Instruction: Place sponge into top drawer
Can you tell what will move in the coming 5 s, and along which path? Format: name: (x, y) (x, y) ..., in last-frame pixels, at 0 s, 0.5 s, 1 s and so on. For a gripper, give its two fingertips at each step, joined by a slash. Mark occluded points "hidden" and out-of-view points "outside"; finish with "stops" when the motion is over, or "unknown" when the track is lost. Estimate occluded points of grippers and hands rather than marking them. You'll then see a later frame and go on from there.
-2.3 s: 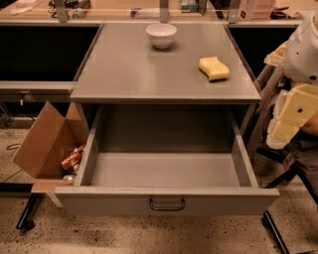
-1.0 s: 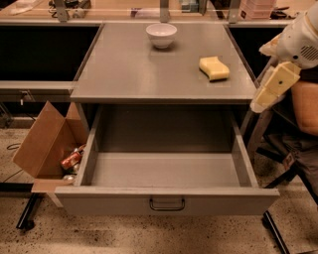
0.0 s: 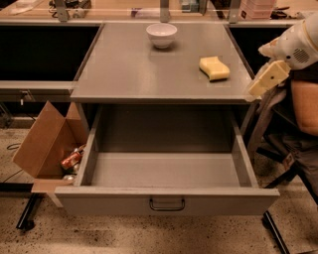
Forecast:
yellow sponge: (214, 68) (214, 68) (214, 68) (214, 68) (214, 68) (214, 68) (214, 68) (212, 68) (208, 60) (204, 49) (202, 47)
robot gripper: (249, 98)/(259, 50) (241, 91)/(256, 48) (234, 84)/(253, 46) (227, 82)/(247, 48) (220, 81)/(240, 50) (217, 85)/(237, 56) (216, 86)/(230, 62) (216, 81)/(222, 68) (217, 70)/(218, 63) (214, 60)/(216, 52) (213, 58)/(215, 50)

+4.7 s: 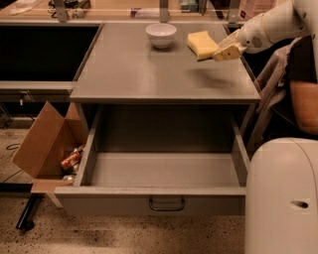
yellow sponge: (203, 46) (201, 48) (205, 56) (209, 66) (204, 73) (195, 95) (187, 125) (182, 144) (178, 156) (180, 158) (181, 161)
robot gripper: (213, 57)/(215, 49) (212, 59)/(214, 50) (220, 66)/(220, 56) (227, 75)/(225, 63) (222, 82)/(221, 69) (213, 102)/(210, 89) (205, 130)/(201, 120) (200, 147)/(195, 138) (195, 159)/(191, 150) (195, 162)/(191, 154) (197, 166)/(193, 150)

